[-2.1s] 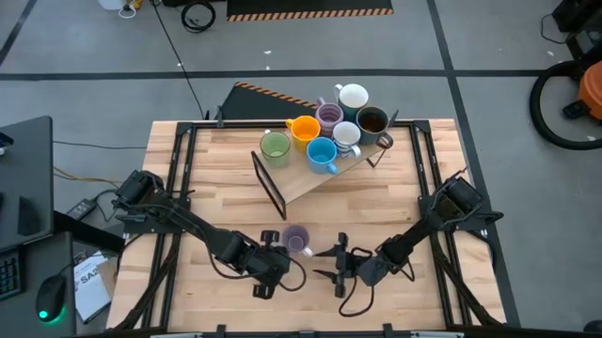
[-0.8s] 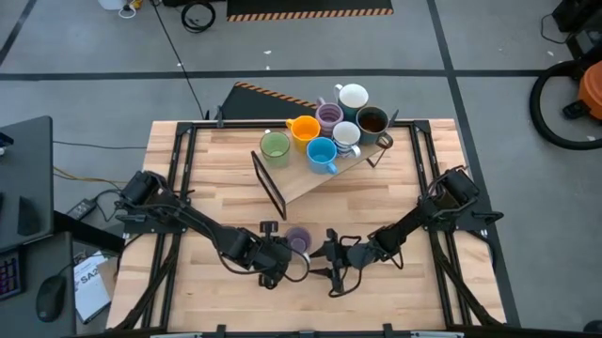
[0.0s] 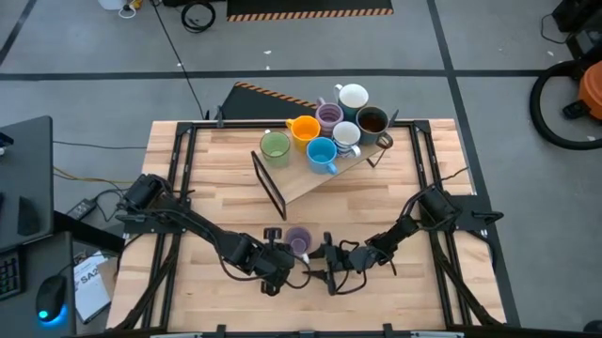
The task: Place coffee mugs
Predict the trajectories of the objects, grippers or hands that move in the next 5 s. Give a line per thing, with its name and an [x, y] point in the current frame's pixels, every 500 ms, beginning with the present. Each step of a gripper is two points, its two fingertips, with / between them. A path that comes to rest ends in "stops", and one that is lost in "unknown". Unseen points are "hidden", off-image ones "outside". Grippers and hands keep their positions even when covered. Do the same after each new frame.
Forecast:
purple mug with white handle: [298, 242] [297, 242] [297, 241] [298, 239] [299, 244] [304, 240] [311, 230] [305, 211] [297, 190] [292, 179] [292, 176]
robot's left gripper: [287, 257]/[287, 266] [290, 259]/[290, 268] [297, 265]/[296, 275] [288, 274]/[287, 284] [281, 273]/[281, 283] [288, 274]/[287, 284] [297, 283]/[295, 293] [288, 278]/[285, 289] [284, 282]/[280, 293] stops
robot's right gripper: [302, 273]/[302, 259] [300, 273]/[299, 259] [297, 272]/[296, 258] [297, 265]/[297, 260] [298, 266]/[298, 263] [304, 264]/[303, 261] [310, 254]/[310, 251] [301, 236]/[300, 233] [292, 217]/[292, 214] [288, 203]/[288, 199] [288, 202]/[288, 197]

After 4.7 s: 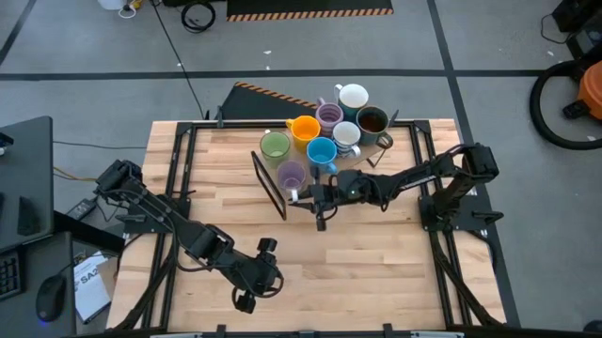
robot's left gripper: [283, 280]/[279, 291] [283, 280]/[279, 291] [283, 280]/[279, 291] [283, 280]/[279, 291] [283, 280]/[279, 291] [283, 280]/[279, 291] [283, 280]/[279, 291] [283, 271]/[279, 282] [284, 260]/[280, 271] [282, 254]/[277, 265] [263, 215]/[259, 227]
robot's right gripper: [288, 203]/[288, 200] [288, 202]/[288, 196] [289, 201]/[289, 194] [289, 203]/[290, 191] [297, 200]/[299, 187] [301, 195]/[305, 183] [310, 188]/[316, 177] [318, 200]/[323, 187] [342, 203]/[346, 190] [361, 195]/[364, 183] [369, 192]/[372, 181]

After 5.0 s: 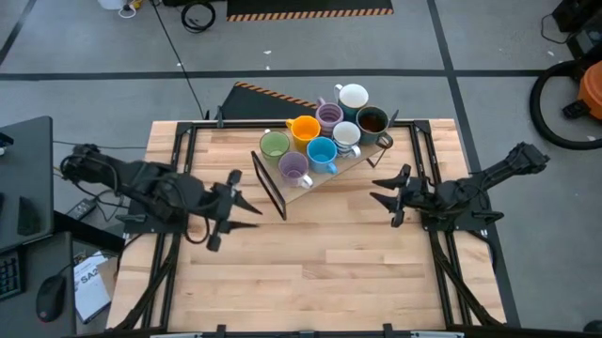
robot's left gripper: [263, 215]/[259, 227] [251, 189]/[250, 201] [223, 164]/[222, 176] [214, 170]/[214, 180] [224, 177]/[225, 185] [232, 186]/[232, 194] [233, 192]/[233, 200] stops
robot's right gripper: [369, 192]/[372, 181] [374, 192]/[376, 181] [377, 186]/[380, 176] [390, 170]/[393, 162] stops

